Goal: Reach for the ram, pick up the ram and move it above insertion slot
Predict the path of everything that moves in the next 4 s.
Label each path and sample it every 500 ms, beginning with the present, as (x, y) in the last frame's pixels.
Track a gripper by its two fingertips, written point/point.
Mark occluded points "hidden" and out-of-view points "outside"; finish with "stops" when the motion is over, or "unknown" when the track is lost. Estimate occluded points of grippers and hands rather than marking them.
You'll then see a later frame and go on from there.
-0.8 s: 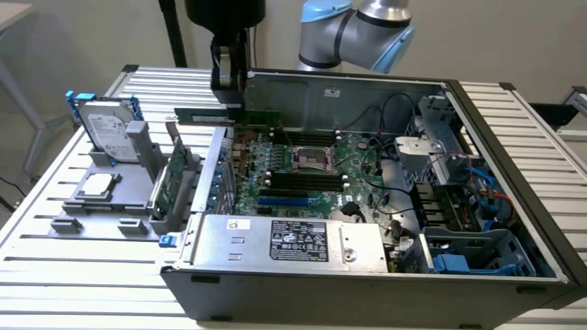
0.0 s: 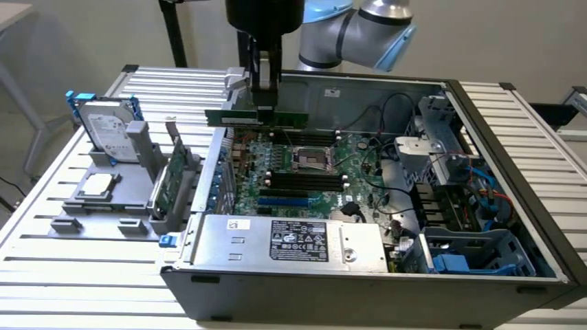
green RAM stick: (257, 119) (272, 117) (286, 113) (291, 108) (298, 103) (304, 98) (307, 97) (310, 97) (312, 96)
gripper: (272, 117)/(272, 119) (287, 116)/(287, 118) (297, 112)/(297, 113) (303, 106)/(303, 107) (308, 100)/(309, 101) (315, 97)/(315, 98) (319, 96)/(319, 97) stops

